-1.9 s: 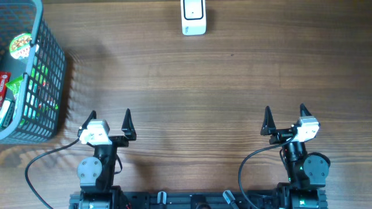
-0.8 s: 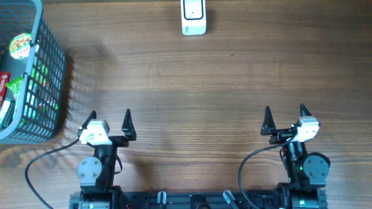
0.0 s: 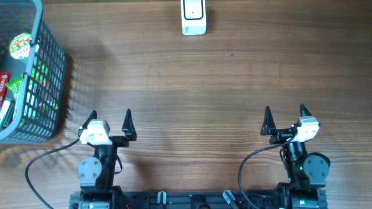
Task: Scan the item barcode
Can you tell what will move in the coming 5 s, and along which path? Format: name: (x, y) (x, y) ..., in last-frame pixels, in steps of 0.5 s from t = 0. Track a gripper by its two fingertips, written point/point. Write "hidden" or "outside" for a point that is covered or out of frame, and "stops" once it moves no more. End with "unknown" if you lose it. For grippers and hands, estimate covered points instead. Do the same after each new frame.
robot's left gripper: (97, 111)/(127, 110) (110, 112)/(137, 114) (92, 100)/(128, 109) (66, 24)/(111, 30) (18, 13)/outside outside outside/(11, 39) outside/(25, 36) (16, 49)/(40, 37) (18, 50)/(43, 39) (20, 51)/(41, 42)

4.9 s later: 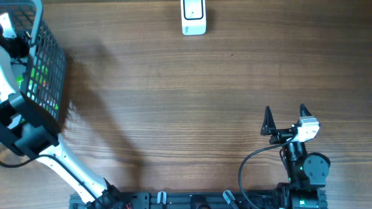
instant noodle cup: hidden hidden hidden hidden hidden (187, 116) (182, 118) (177, 121) (173, 122) stops
robot's left gripper: (20, 52)/(43, 42) (17, 50)/(38, 41) outside outside (118, 65)/(149, 62) (158, 76)/(190, 74) (175, 95)/(205, 93) (170, 97)/(199, 90) (154, 89)/(181, 77) (113, 73)/(141, 54) (91, 53)/(116, 27)
robot's right gripper: (266, 109)/(298, 105) (266, 109)/(298, 105) (266, 109)/(298, 105) (266, 109)/(298, 105) (266, 109)/(298, 105) (266, 109)/(298, 105) (266, 109)/(298, 105) (266, 109)/(298, 105) (266, 109)/(298, 105) (267, 108)/(299, 105) (254, 105)/(282, 96)

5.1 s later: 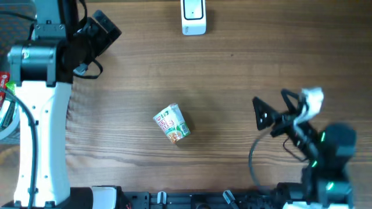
instant noodle cup: (172, 123) (171, 124) (171, 124) (171, 124) (171, 124) (177, 120) hidden (198, 105) stops
robot's right gripper: (251, 99)/(277, 90) (206, 94)/(222, 93) (174, 125)/(195, 114) (165, 125)/(187, 114) (159, 128)/(182, 118) (170, 119)/(187, 114) (183, 103)/(203, 99) (183, 105)/(210, 102) (187, 101)/(214, 99) (188, 92)/(216, 89) (244, 67)/(273, 75)

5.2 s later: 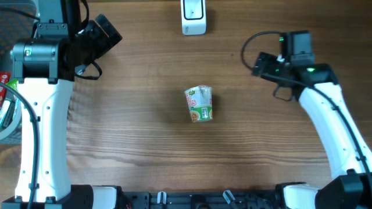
robot's left gripper: (86, 55)/(114, 32) (86, 56)/(114, 34) outside outside/(4, 81) (13, 102)/(27, 85) (22, 100)/(43, 80) (25, 105)/(46, 85) (25, 107)/(47, 87) (24, 101)/(46, 81) (26, 96)/(49, 78) (28, 97)/(49, 82)
robot's right gripper: (261, 65)/(289, 74) (292, 67)/(320, 81) stops

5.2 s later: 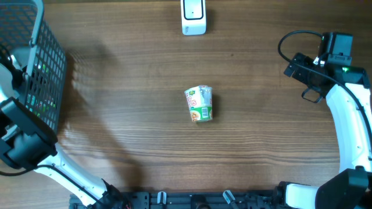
green snack bag: (33, 91) (32, 90) (32, 90) (32, 90) (31, 91) (29, 87) (28, 50) (40, 27) (100, 58) (159, 90) (171, 96)
light blue packet: hidden hidden hidden hidden (28, 98) (24, 92) hidden hidden hidden (159, 99) (159, 99)
robot's left gripper: (27, 98)/(50, 81) (27, 97)/(50, 81) (26, 96)/(47, 82) (31, 94)/(39, 88) (35, 82)/(36, 82) (27, 77)/(27, 77) outside (36, 23)/(36, 22) (147, 75)/(147, 75) (163, 90)/(173, 89) (143, 79)/(171, 73)

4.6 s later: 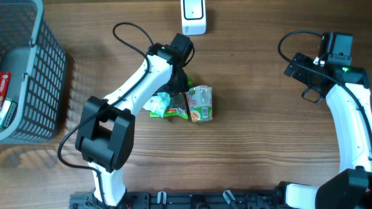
small dark green and white box: (8, 113) (8, 113) (8, 113) (8, 113) (8, 113) (8, 113) (8, 111) (8, 106) stops
robot's left gripper: (158, 91)/(180, 88) (139, 69)/(168, 62) outside/(18, 4) outside outside/(22, 91) outside/(19, 100) outside/(17, 104) (6, 121)/(24, 106) (14, 113)/(22, 106) outside outside/(9, 78)

